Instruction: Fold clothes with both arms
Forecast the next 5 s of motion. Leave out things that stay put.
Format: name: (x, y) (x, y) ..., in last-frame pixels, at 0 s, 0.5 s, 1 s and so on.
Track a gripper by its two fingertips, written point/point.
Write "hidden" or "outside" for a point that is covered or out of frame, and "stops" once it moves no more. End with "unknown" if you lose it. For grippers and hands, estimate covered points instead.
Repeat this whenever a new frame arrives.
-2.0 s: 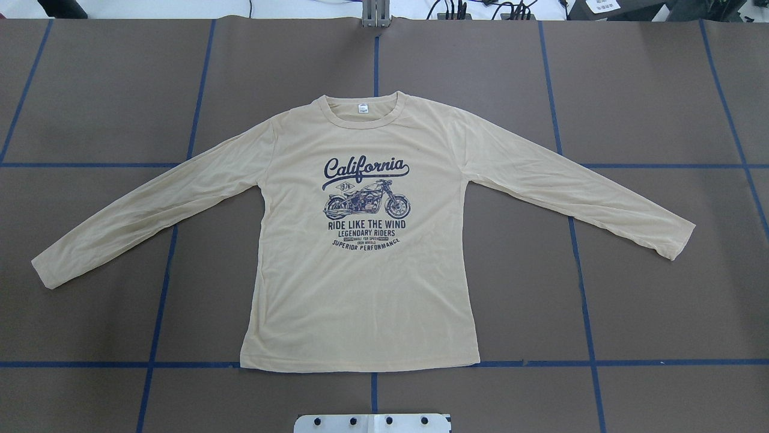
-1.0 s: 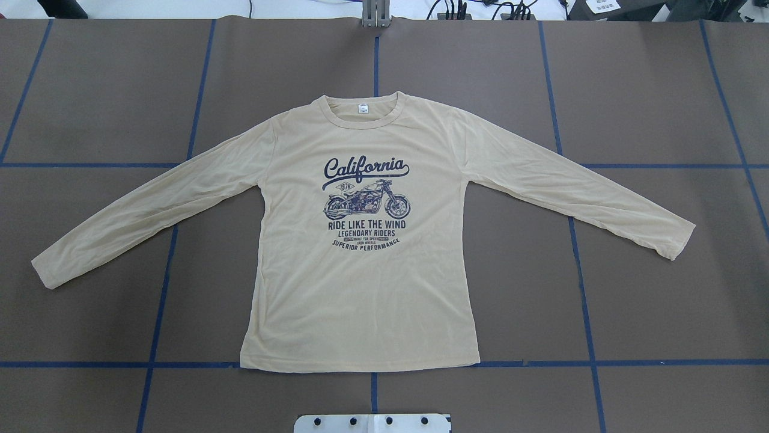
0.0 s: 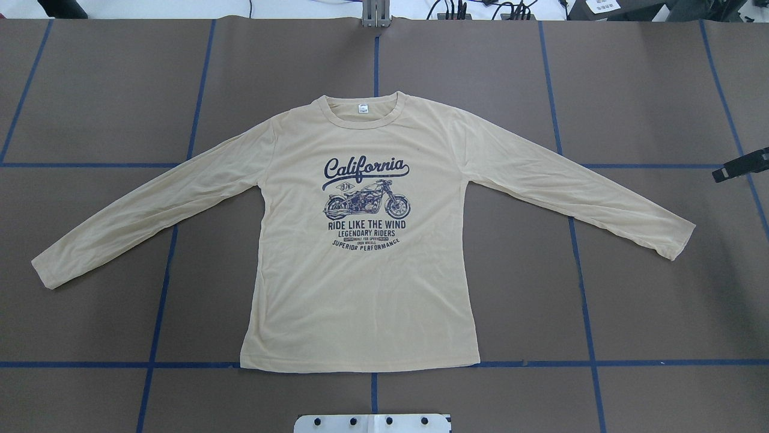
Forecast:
robot's right gripper: (717, 178)/(753, 168) (684, 214)/(721, 205) (681, 228)/(717, 219) (672, 231)/(707, 221) (665, 231)/(700, 221) (667, 235)/(700, 226) (670, 237)/(696, 230) (675, 232)/(684, 229) (678, 218)/(678, 218) (635, 182)/(636, 182) (532, 129)/(533, 130)

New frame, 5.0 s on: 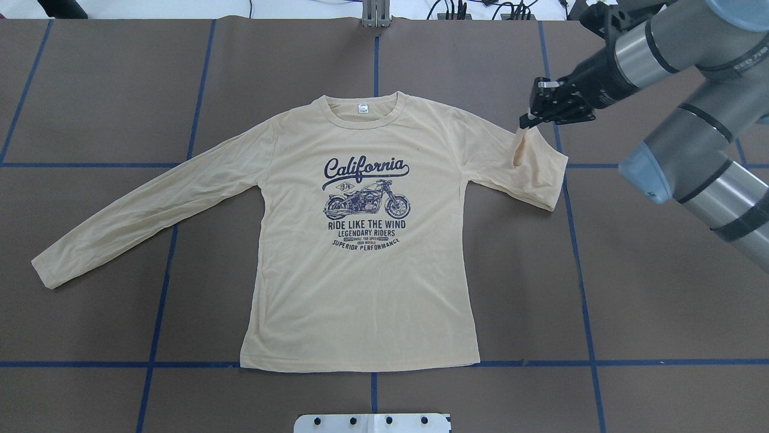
cream long-sleeve shirt: (357, 224) (350, 224) (343, 226) stops
robot's left gripper: outside outside outside outside outside outside outside outside outside outside/(41, 194) (11, 245)/(55, 237)
robot's right gripper: (525, 125)/(525, 126) (443, 79)/(443, 79) (320, 83)/(321, 83) (305, 109)/(306, 109) (303, 118)/(304, 118) (282, 121)/(290, 122) (259, 115)/(301, 123) (284, 121)/(332, 131) (368, 150)/(417, 157) (477, 189)/(527, 184) (517, 205)/(568, 196)

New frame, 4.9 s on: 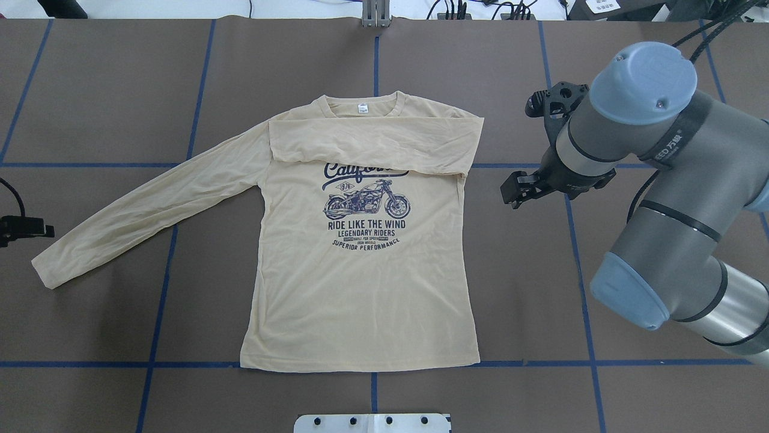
cream long-sleeve shirt: (341, 230) (341, 230) (341, 230) (340, 230) (340, 230) (341, 230) (346, 229) (354, 229) (361, 230) stops
robot's left gripper: (8, 240)/(52, 232) (17, 261)/(62, 255) (22, 267)/(62, 262) (39, 265)/(55, 263) (53, 263)/(54, 262) (78, 259)/(79, 259) (130, 189)/(131, 188) (244, 100)/(245, 100) (366, 110)/(367, 109) (404, 140)/(405, 139) (425, 159)/(426, 157)
robot's right gripper: (515, 204)/(566, 195) (519, 206)/(570, 197) (519, 206)/(570, 197) (519, 204)/(570, 196) (521, 203)/(572, 195) (540, 207)/(592, 200) (557, 216)/(609, 209) (566, 222)/(619, 215) stops

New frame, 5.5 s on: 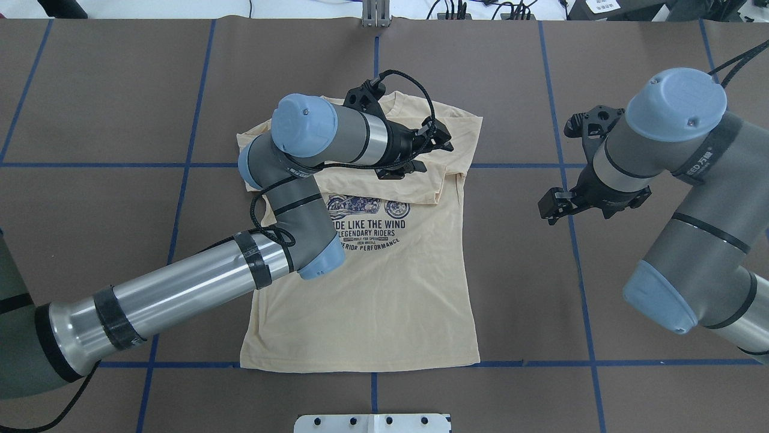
robot's left gripper: (426, 166)/(448, 149) (379, 183)/(413, 157) (309, 200)/(347, 173) (260, 222)/(301, 198) (241, 229)/(282, 207) (233, 231)/(274, 210) (233, 231)/(274, 210) (233, 231)/(274, 210) (232, 231)/(273, 210) (215, 242)/(256, 222) (216, 308)/(258, 291)
robot's right gripper: (552, 220)/(602, 214) (532, 226)/(582, 222) (488, 268)/(537, 269) (454, 323)/(502, 323) (447, 347)/(494, 346) (450, 354)/(490, 352) (456, 354)/(489, 353) (459, 355)/(489, 354) (470, 360)/(472, 360) (468, 353)/(469, 353) (467, 349)/(468, 349)

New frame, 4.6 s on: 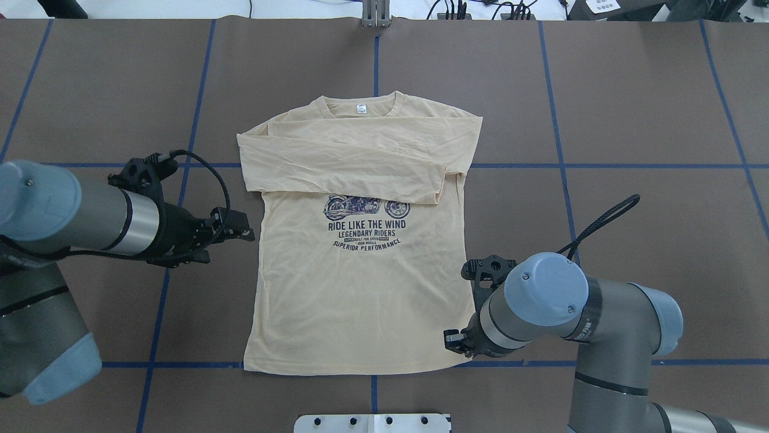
cream long-sleeve shirt: (362, 232) (362, 232) (362, 232) (362, 232) (362, 232) (362, 232) (364, 235) (371, 242) (380, 260) (377, 245) (376, 221)
robot's left gripper: (211, 255)/(253, 235) (220, 324)/(262, 307) (229, 367)/(272, 351) (235, 376)/(271, 363) (245, 374)/(266, 366) (257, 368)/(257, 368) (259, 362)/(260, 362) (258, 376)/(258, 376) (261, 430)/(261, 429) (267, 378)/(267, 378) (264, 258)/(264, 258)
robot's right gripper: (468, 351)/(469, 351) (467, 348)/(468, 348) (467, 345)/(468, 345) (468, 341)/(469, 341) (469, 340)/(471, 340) (471, 340)/(472, 340) (472, 341)/(474, 341) (502, 359)/(503, 359) (514, 391)/(515, 391) (501, 330)/(502, 330) (499, 251)/(500, 251)

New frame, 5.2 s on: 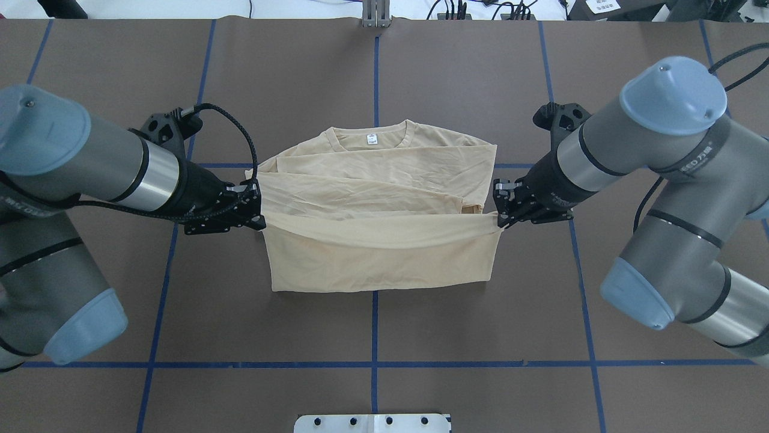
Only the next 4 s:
cream long-sleeve shirt: (376, 210) (376, 195) (374, 193) stops
robot's left gripper: (262, 225)/(262, 224) (252, 163)/(252, 163) (276, 138)/(276, 138) (284, 133)/(284, 133) (280, 129)/(280, 129) (272, 131)/(272, 131) (281, 125)/(281, 124) (283, 123)/(284, 123) (259, 127)/(290, 111)
robot's right gripper: (501, 223)/(502, 224) (501, 154)/(502, 154) (482, 133)/(483, 133) (469, 126)/(470, 127) (471, 123)/(472, 124) (476, 125)/(477, 126) (473, 125)/(473, 125) (469, 125)/(473, 126) (458, 117)/(490, 128)

